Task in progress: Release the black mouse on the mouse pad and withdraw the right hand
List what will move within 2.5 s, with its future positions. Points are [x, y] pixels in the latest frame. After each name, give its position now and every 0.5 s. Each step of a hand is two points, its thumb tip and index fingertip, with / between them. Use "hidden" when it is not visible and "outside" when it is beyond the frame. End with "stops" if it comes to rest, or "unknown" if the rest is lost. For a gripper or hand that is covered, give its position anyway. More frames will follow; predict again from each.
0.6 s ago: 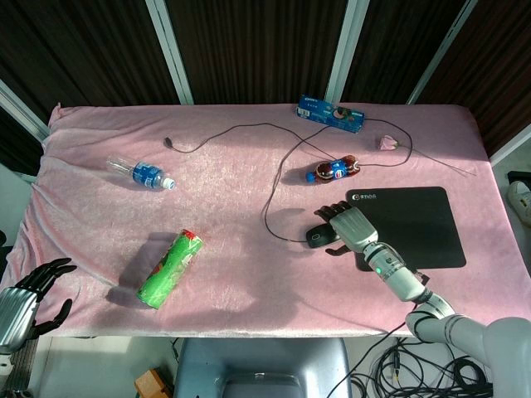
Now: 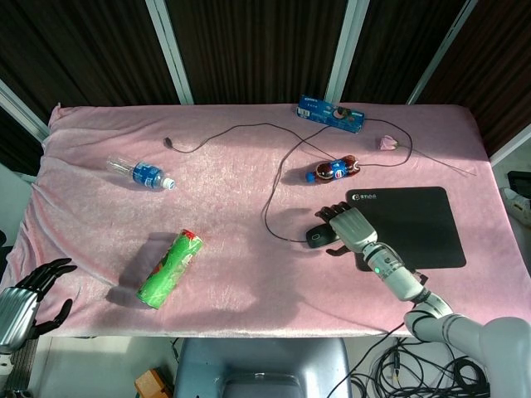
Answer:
black wired mouse: [324, 235] [326, 237] [358, 227] [408, 226] [413, 229] [407, 231]
right robot hand: [327, 250]/[315, 214] [329, 251]/[326, 221] [362, 240]/[361, 210] [410, 240]/[416, 210] [415, 246]/[417, 213] [407, 252]/[412, 210]

